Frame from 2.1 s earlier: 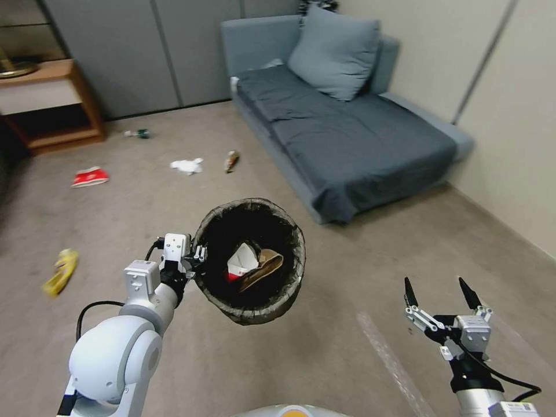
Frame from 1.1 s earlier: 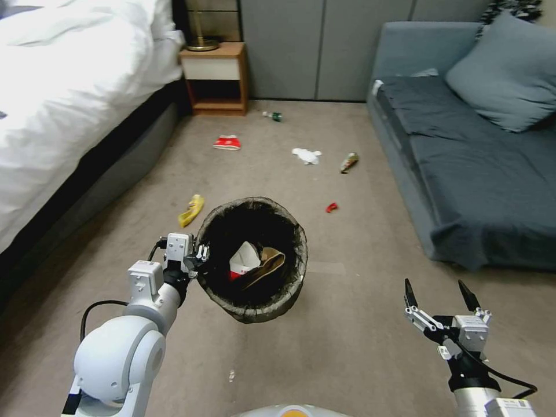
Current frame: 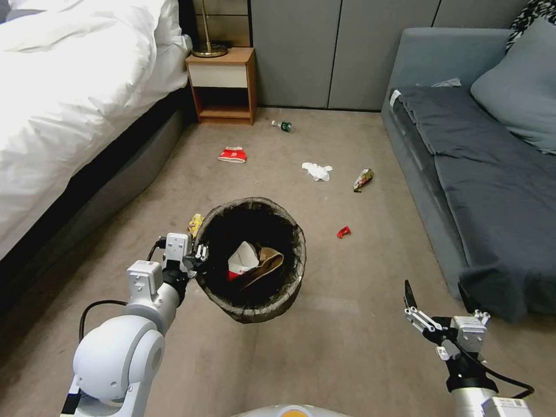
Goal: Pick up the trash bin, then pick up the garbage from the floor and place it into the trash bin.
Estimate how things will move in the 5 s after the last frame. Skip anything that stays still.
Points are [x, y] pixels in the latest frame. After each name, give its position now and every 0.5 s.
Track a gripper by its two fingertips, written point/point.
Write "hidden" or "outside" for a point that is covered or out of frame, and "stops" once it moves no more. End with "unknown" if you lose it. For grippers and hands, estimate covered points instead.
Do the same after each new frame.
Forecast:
small red wrapper: [344, 232] [348, 254] [353, 280] [355, 288] stops
gold and silver snack bag: [363, 180] [367, 194] [373, 210] [375, 215] stops
crumpled white tissue: [317, 171] [319, 185] [321, 199] [322, 204] stops
robot's right gripper: [459, 285]/[407, 282] [457, 286]/[406, 283] [456, 287]/[405, 284] [441, 287]/[395, 285] [408, 274]/[371, 273] [387, 275]/[353, 273] [380, 281]/[347, 278] [370, 289]/[337, 285] [366, 289]/[335, 284] [370, 280]/[340, 274] [374, 283]/[345, 278]

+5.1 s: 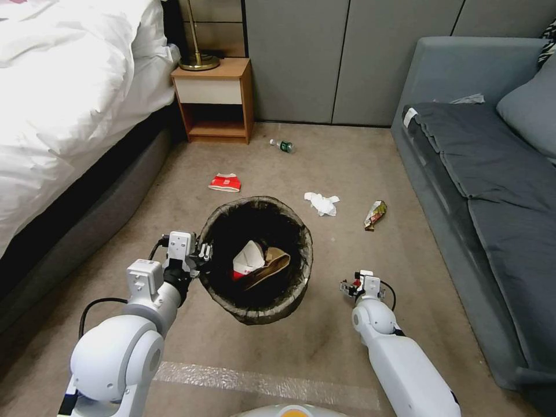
black-lined trash bin: [256, 261] [257, 261] [257, 261] [257, 262] [258, 262] [259, 262] [260, 262] [261, 263] [264, 264] [267, 265] [269, 266]
small red wrapper: [355, 288] [355, 288] [355, 288] [355, 288] [355, 288] [358, 288] hidden hidden hidden [279, 215] [276, 233]
robot's left gripper: [210, 231]/[211, 231] [211, 231]/[212, 231] [211, 232]/[212, 232] [211, 232]/[213, 232] [213, 232]/[214, 233] [214, 233]/[215, 233] [214, 233]/[216, 234] [215, 233]/[216, 233] [217, 234]/[218, 234] [223, 235]/[224, 235] [225, 234]/[226, 235]
robot's right gripper: [375, 286]/[346, 280] [375, 291]/[347, 286] [375, 290]/[346, 285] [373, 291]/[347, 286] [365, 289]/[350, 287] [359, 290]/[356, 289] [358, 289]/[358, 289] [369, 243]/[369, 243] [345, 202]/[345, 202] [299, 202]/[299, 202] [263, 236]/[263, 236]

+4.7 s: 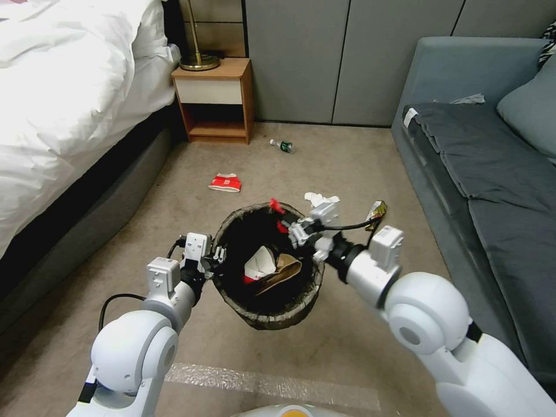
black-lined trash bin: [268, 266] [269, 266] [270, 266] [270, 266] [268, 266] [263, 264] [260, 263] stops
small red wrapper: [279, 215] [274, 244] [269, 273] [265, 296] [263, 296] [259, 295] [255, 293] stops
gold and silver snack bag: [375, 215] [375, 215] [375, 215] [375, 215] [375, 215] [375, 215] [375, 215] [375, 215] [376, 218] [379, 226] [382, 235]
crumpled white tissue: [322, 204] [322, 204] [322, 204] [322, 204] [322, 204] [322, 204] [322, 204] [322, 204] [322, 207] [323, 214] [324, 222]
robot's left gripper: [224, 235]/[225, 235] [225, 234]/[226, 234] [225, 234]/[226, 234] [226, 234]/[227, 234] [223, 235]/[224, 235] [217, 234]/[218, 234] [214, 234]/[215, 234] stops
robot's right gripper: [278, 212]/[277, 212] [258, 248]/[258, 248] [266, 241]/[247, 252] [284, 232]/[247, 252] [318, 213]/[277, 233] [422, 206]/[374, 211] [455, 239]/[403, 240] [452, 246]/[402, 244] [457, 250]/[407, 247] stops

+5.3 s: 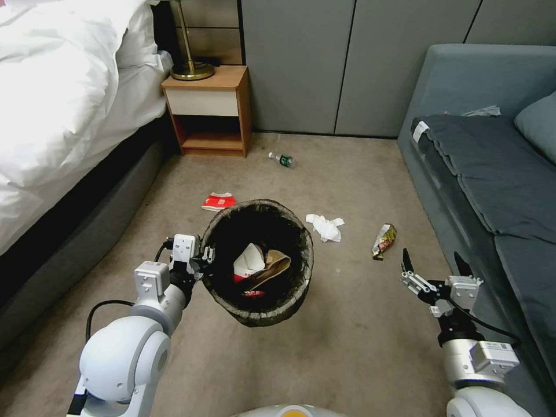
gold and silver snack bag: [384, 242] [391, 260] [399, 282] [405, 299] [411, 311] [411, 311] [411, 311] [411, 311] [410, 310] [413, 311] [425, 296]
crumpled white tissue: [325, 228] [330, 244] [333, 263] [335, 278] [337, 289] stops
robot's right gripper: [455, 254]/[406, 251] [455, 255]/[405, 252] [452, 256]/[404, 253] [452, 257]/[403, 253] [451, 269]/[410, 261] [441, 296]/[406, 284] [434, 317]/[401, 304] [425, 310]/[394, 298] [418, 314]/[393, 303] [410, 308]/[402, 304] [414, 296]/[413, 296]

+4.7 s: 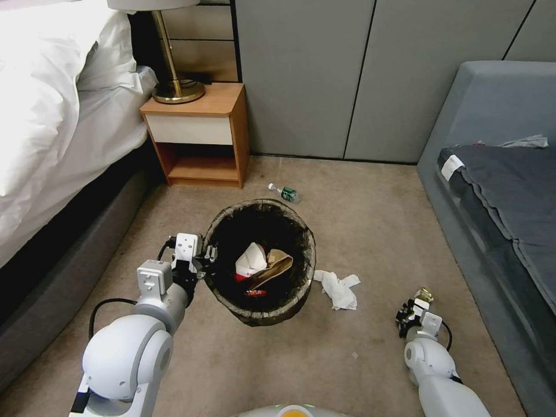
gold and silver snack bag: [415, 312] [432, 286] [410, 216] [322, 213] [273, 227] [253, 256] [248, 270] stops
robot's right gripper: [408, 306]/[406, 305] [421, 279]/[421, 279] [399, 210]/[399, 210] [307, 196]/[307, 196] [257, 230]/[257, 230] [257, 239]/[244, 247] [278, 226]/[243, 247] [339, 174]/[296, 187] [393, 186]/[354, 187] [371, 227]/[339, 228] [361, 254]/[332, 254]

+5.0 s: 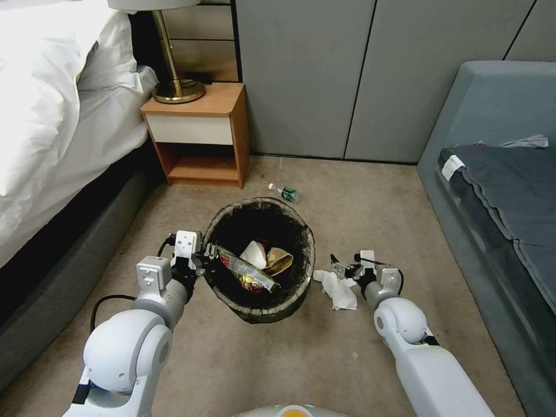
crumpled white tissue: [337, 289] [337, 289] [337, 289] [337, 289] [337, 289] [337, 288] [337, 286] [348, 248] [329, 190] [296, 204] [261, 237]
robot's right gripper: [361, 254]/[332, 254] [360, 267]/[331, 268] [355, 277]/[327, 278] [352, 287]/[325, 288] [353, 290]/[326, 291] [346, 287]/[330, 288] [340, 285]/[340, 285] [356, 248]/[356, 248] [347, 179]/[347, 179] [286, 192]/[286, 192] [264, 231]/[264, 231]

